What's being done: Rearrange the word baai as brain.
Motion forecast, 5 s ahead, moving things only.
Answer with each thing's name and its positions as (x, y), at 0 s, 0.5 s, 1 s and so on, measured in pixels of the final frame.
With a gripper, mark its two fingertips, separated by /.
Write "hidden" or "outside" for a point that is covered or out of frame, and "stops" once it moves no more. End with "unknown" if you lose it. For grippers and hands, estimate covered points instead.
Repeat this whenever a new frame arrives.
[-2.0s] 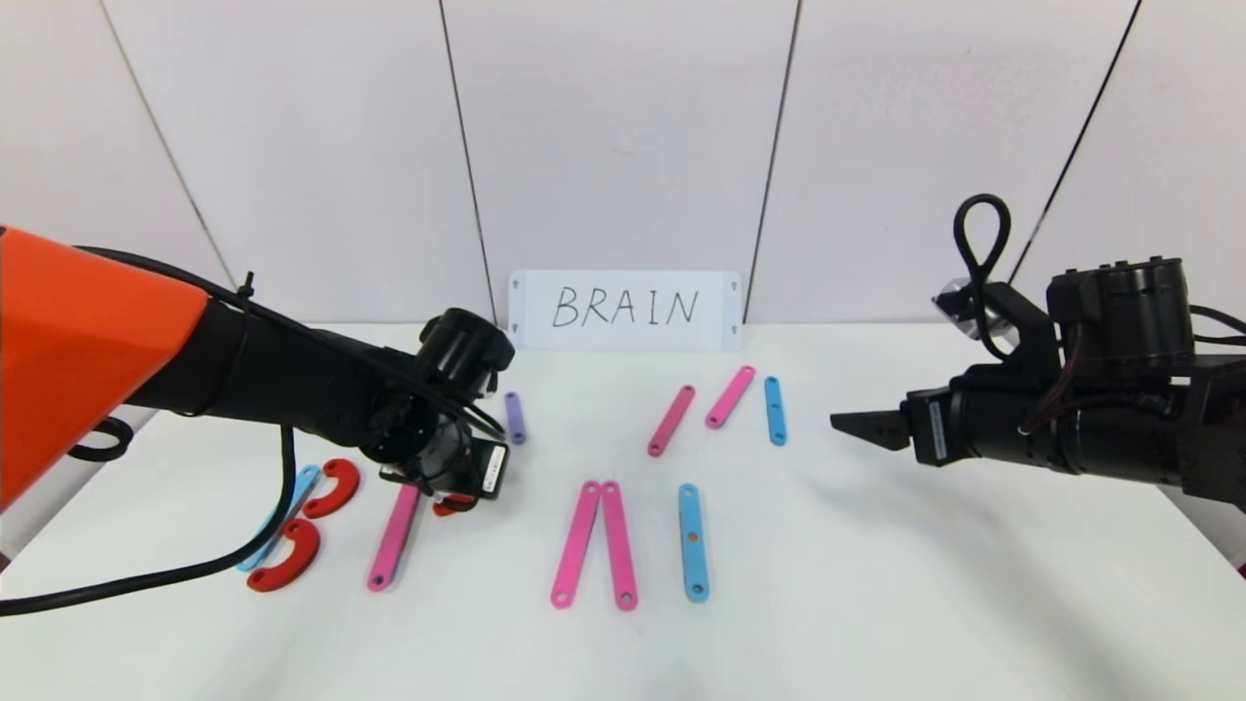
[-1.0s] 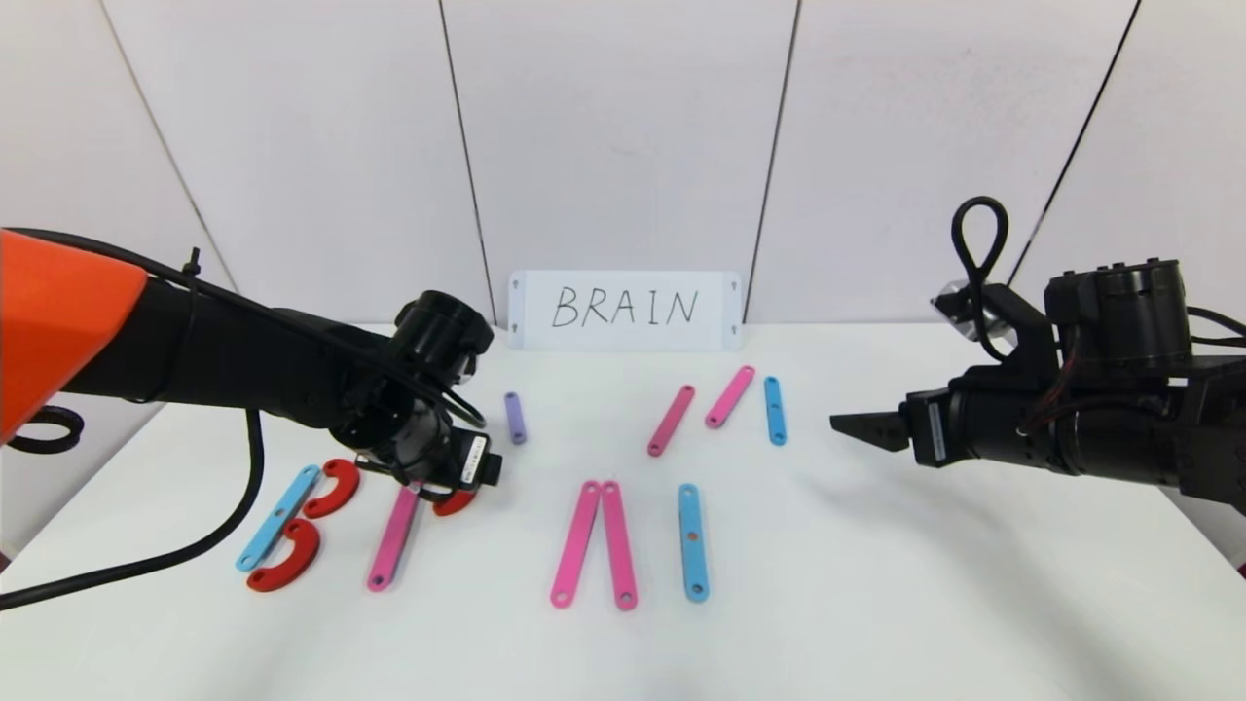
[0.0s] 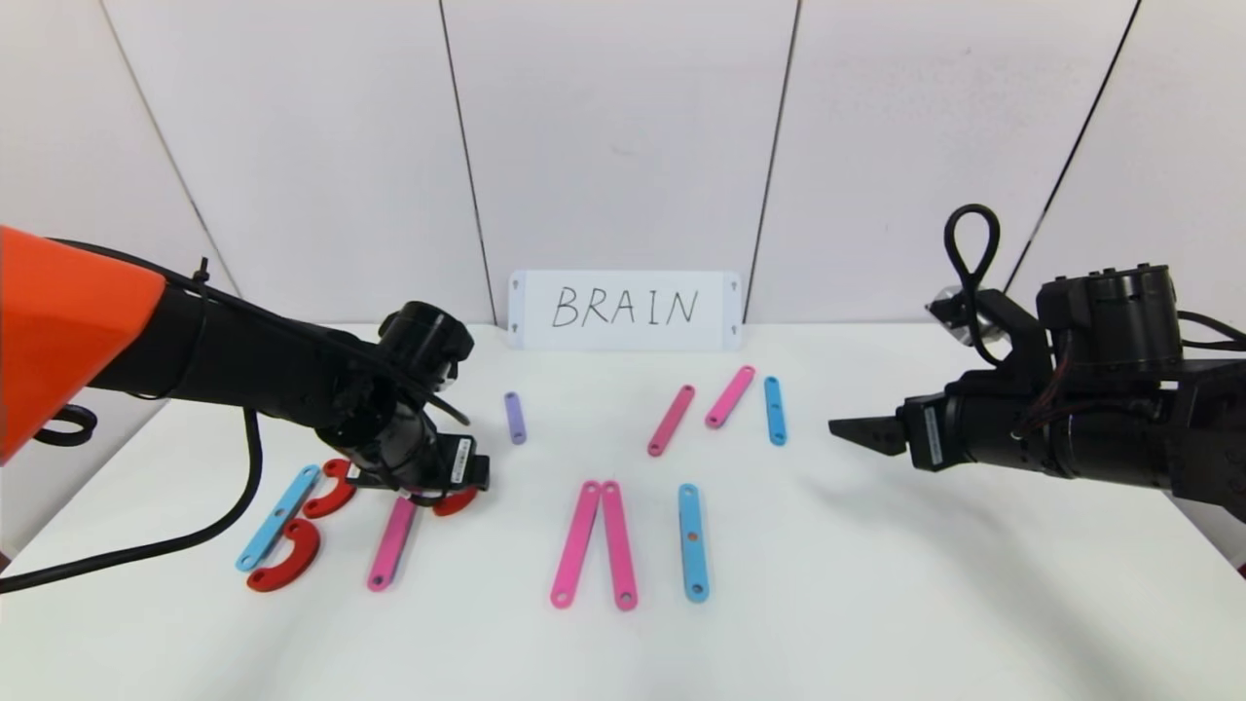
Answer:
robot's left gripper: (392, 478)/(478, 483) (398, 484)/(483, 486) (397, 481)/(481, 482) (403, 478)/(487, 480) (407, 477)/(491, 479) (396, 474)/(481, 479) (386, 475)/(472, 481) (380, 475)/(467, 484) (415, 419)/(498, 424) (453, 412)/(530, 408) (460, 413)/(530, 407)

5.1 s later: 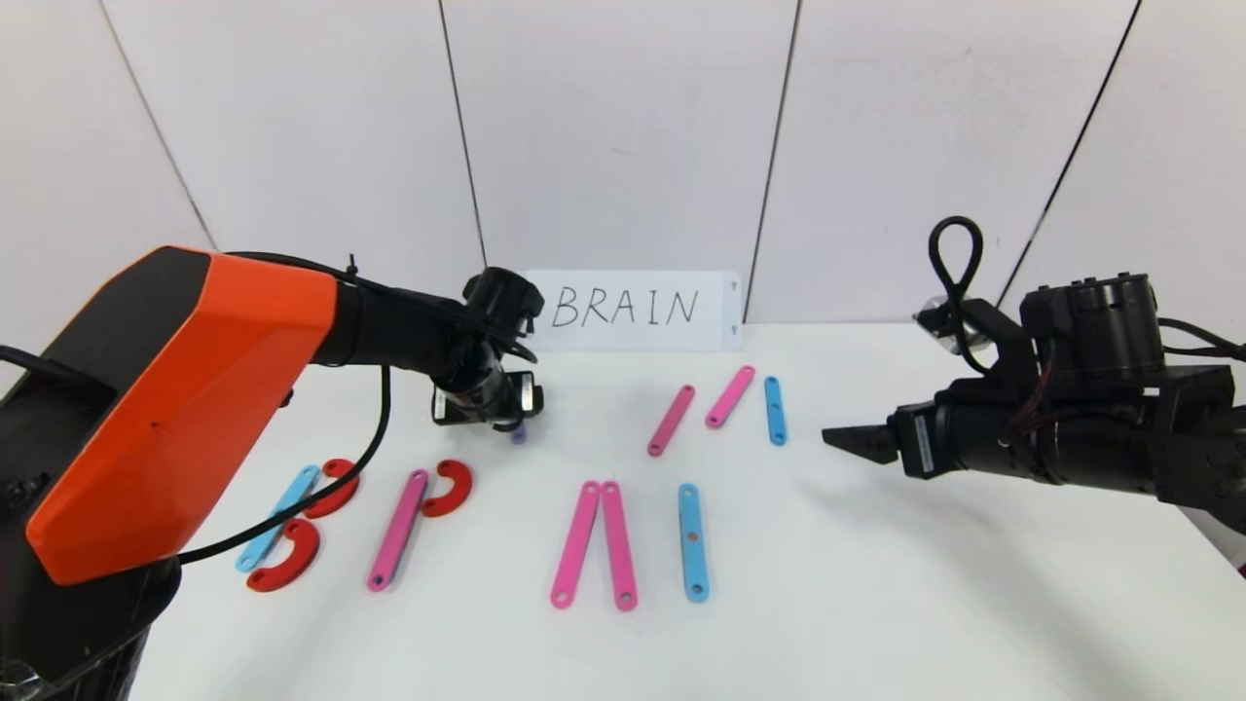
short purple strip: (516, 417) (503, 420) (494, 431) (467, 428) (434, 458) (427, 502) (428, 530) (430, 546) (432, 553) stops
robot's left gripper: (463, 413)/(528, 409) (489, 417)/(503, 416) (486, 427)/(497, 426) (450, 428)/(462, 426) (412, 461)/(425, 457) (414, 500)/(428, 494) (422, 526)/(436, 520) (421, 541)/(435, 536) stops

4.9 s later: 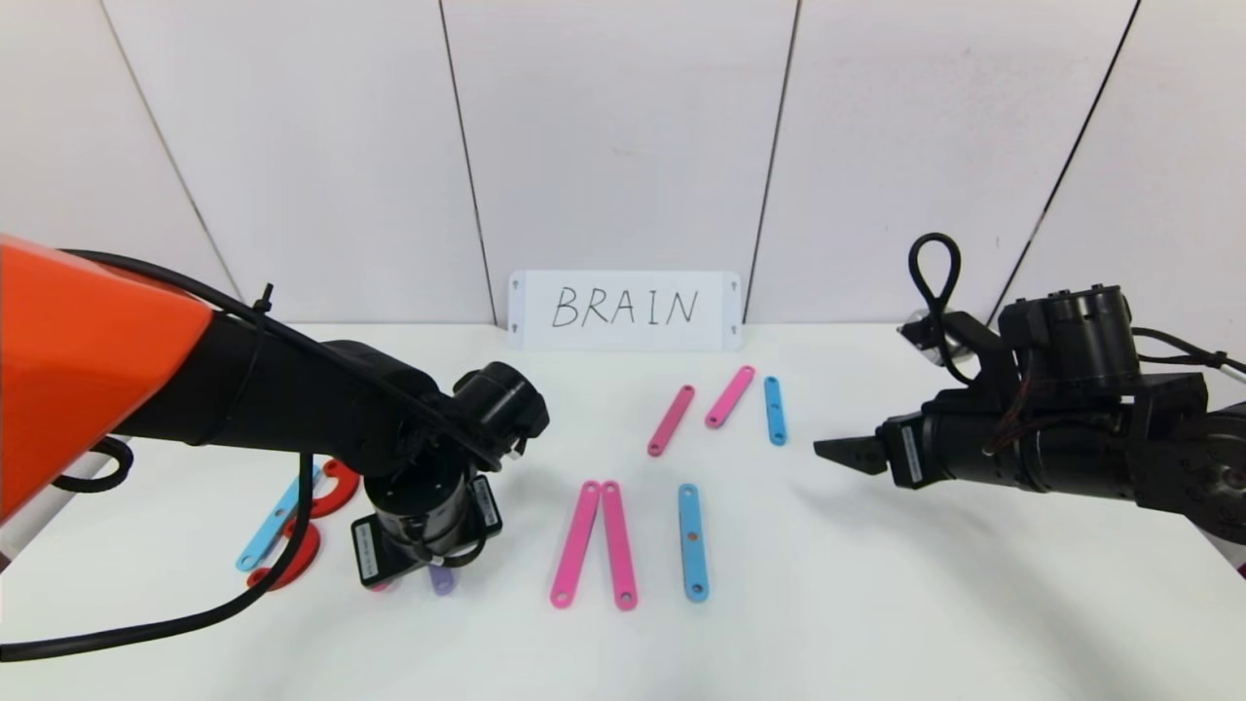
robot's left gripper: (428, 548)/(441, 542) (426, 547)/(440, 542) (430, 546)/(443, 540) (426, 545)/(445, 538) (393, 558)/(476, 525) (390, 555)/(488, 515) (387, 530)/(491, 496) (352, 435)/(447, 420) (324, 344)/(414, 338) (295, 327)/(384, 323) (288, 323)/(375, 320)
robot's right gripper: (827, 444)/(898, 424) (827, 445)/(898, 424) (827, 445)/(898, 425) (825, 447)/(895, 426) (825, 447)/(896, 427) (825, 449)/(896, 428) (826, 441)/(897, 421) (817, 427)/(893, 402) (835, 378)/(912, 353) (810, 331)/(889, 309) (749, 326)/(830, 316)

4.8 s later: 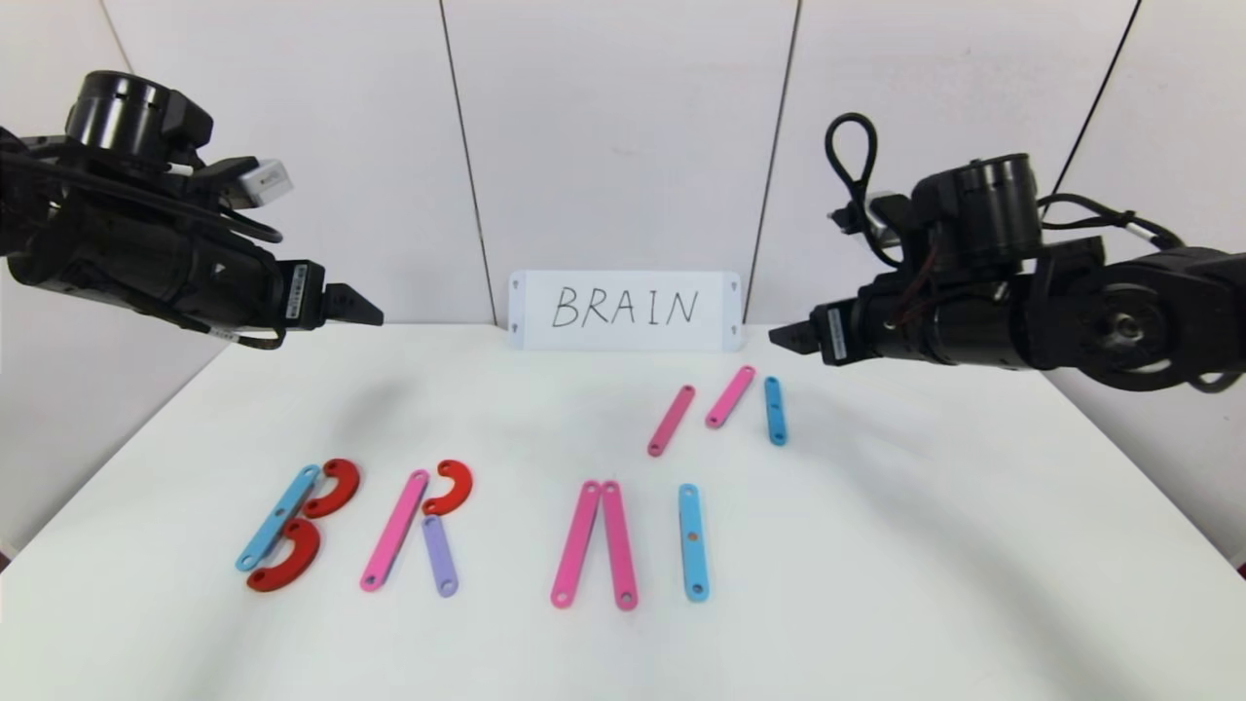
long pink strip: (730, 397) (730, 397) (730, 397) (730, 397) (730, 397) (730, 397) (732, 398) (735, 399) (748, 415) (762, 434) (771, 459)
robot's left gripper: (286, 321)/(373, 319) (302, 321)/(385, 316) (300, 319)/(383, 314) (302, 321)/(385, 317) (304, 324)/(386, 320) stops
robot's right gripper: (779, 330)/(860, 314) (724, 335)/(802, 332) (703, 372)/(776, 371) (699, 385)/(770, 388) (698, 390)/(769, 393) (709, 392)/(780, 395) (712, 396)/(783, 397) (725, 398)/(764, 399) (740, 399)/(750, 399) (762, 410)/(774, 410) (772, 468)/(786, 470)

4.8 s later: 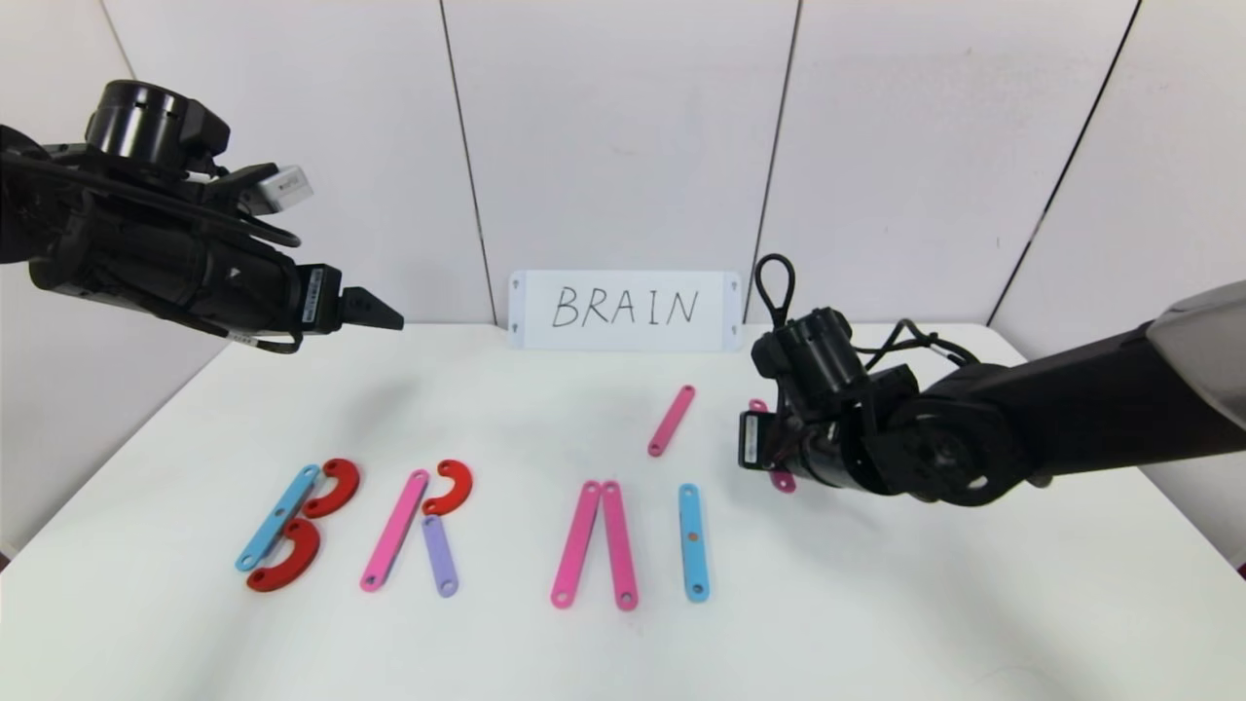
long pink strip: (771, 446) (770, 478) (769, 510) (769, 516) stops
long blue strip: hidden hidden hidden hidden (794, 411) hidden (794, 411) (794, 411) (791, 411) (793, 417) (800, 440)
robot's right gripper: (768, 444)/(782, 445) (770, 487)/(784, 489) (765, 503)/(779, 504) (761, 512)/(785, 514) (737, 499)/(820, 504) (760, 446)/(848, 446) (765, 417)/(843, 416) (765, 416)/(833, 416) (789, 418)/(809, 418) (797, 421)/(807, 420) (807, 444)/(817, 442)

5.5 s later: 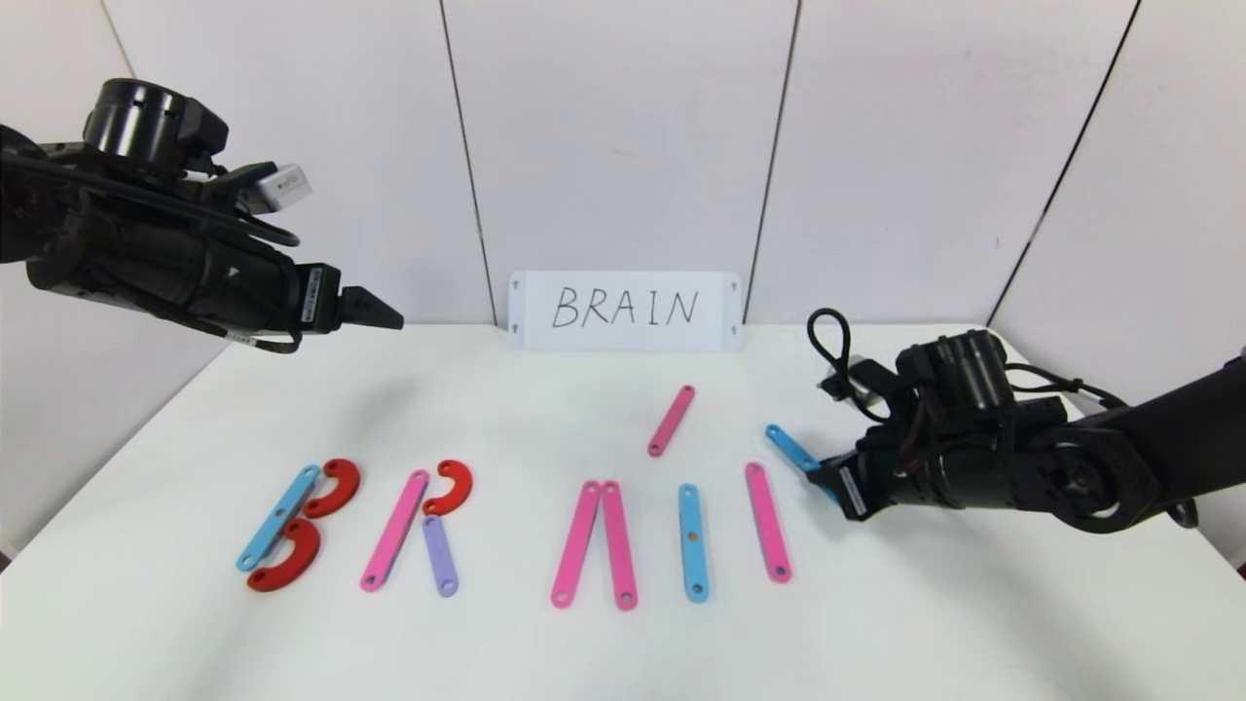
long blue strip: (808, 465) (812, 481) (813, 493) (812, 498) (813, 503) stops
robot's right gripper: (820, 474)/(829, 469) (828, 493)/(836, 488) (824, 503)/(832, 497) (823, 503)/(832, 497) (823, 508)/(832, 503) (824, 509)/(833, 504) (823, 509)/(833, 505) (805, 521)/(850, 499) (803, 505)/(868, 479) (767, 477)/(839, 457) (736, 474)/(807, 458)

